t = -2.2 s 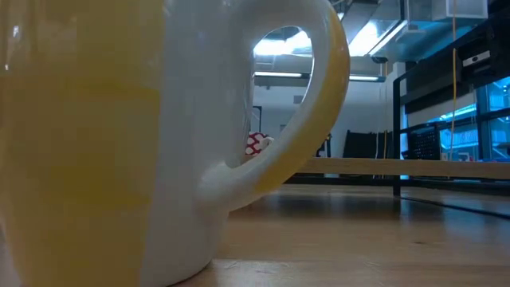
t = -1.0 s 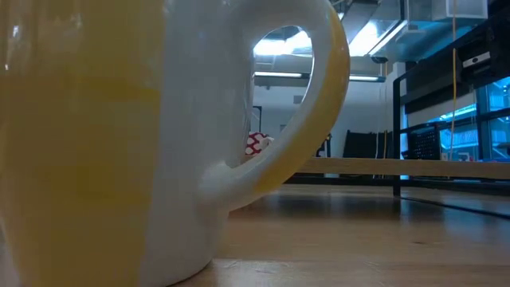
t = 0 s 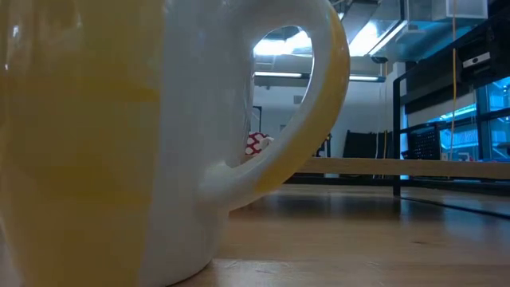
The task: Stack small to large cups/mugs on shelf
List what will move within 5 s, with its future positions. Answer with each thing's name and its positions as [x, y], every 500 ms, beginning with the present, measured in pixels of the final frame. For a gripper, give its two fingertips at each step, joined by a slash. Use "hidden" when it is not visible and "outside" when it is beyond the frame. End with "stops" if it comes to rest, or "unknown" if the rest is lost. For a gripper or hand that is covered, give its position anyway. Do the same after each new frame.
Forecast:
wooden shelf with black metal frame: [375, 153] [375, 153] [375, 153] [375, 153] [375, 153] [371, 153] [358, 153] [352, 153] stops

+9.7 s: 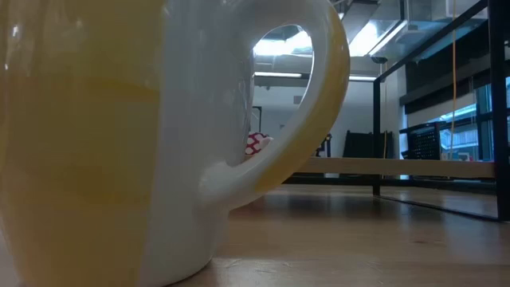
green plastic cup: hidden hidden hidden hidden [433, 2] [371, 29] [333, 63] [339, 88] [340, 93] stops
wooden shelf with black metal frame: [352, 153] [352, 153] [350, 153] [348, 153] [339, 153] [334, 153] stops
black robot gripper: outside outside outside outside outside outside outside [330, 54]/[344, 53] [318, 27]/[335, 27] outside outside

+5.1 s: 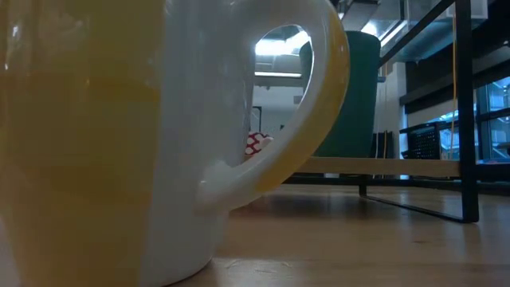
green plastic cup: [340, 93] [340, 93] [340, 93] [337, 93] [333, 93] [333, 93] [333, 93] [333, 93] [318, 85] [293, 71] [268, 57]
black robot gripper: outside outside outside outside outside [320, 33]/[338, 33] [326, 52]/[344, 52] [332, 63]/[346, 63] [321, 55]/[330, 55] [297, 38]/[307, 39] [274, 21]/[284, 22]

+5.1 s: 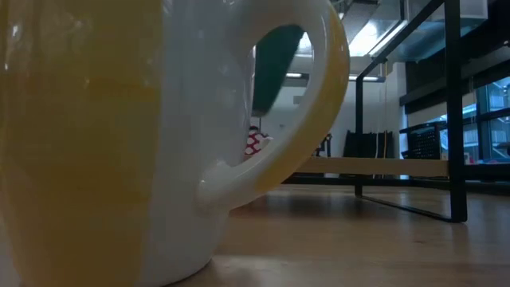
black robot gripper: [269, 18]/[279, 19] [220, 62]/[229, 64] [187, 98]/[197, 100] [189, 115]/[199, 117] [186, 118]/[196, 120] [182, 118]/[197, 120] [179, 118]/[199, 120] [179, 109]/[199, 110] [180, 96]/[199, 97] [226, 107]/[241, 108] [262, 124]/[272, 129]

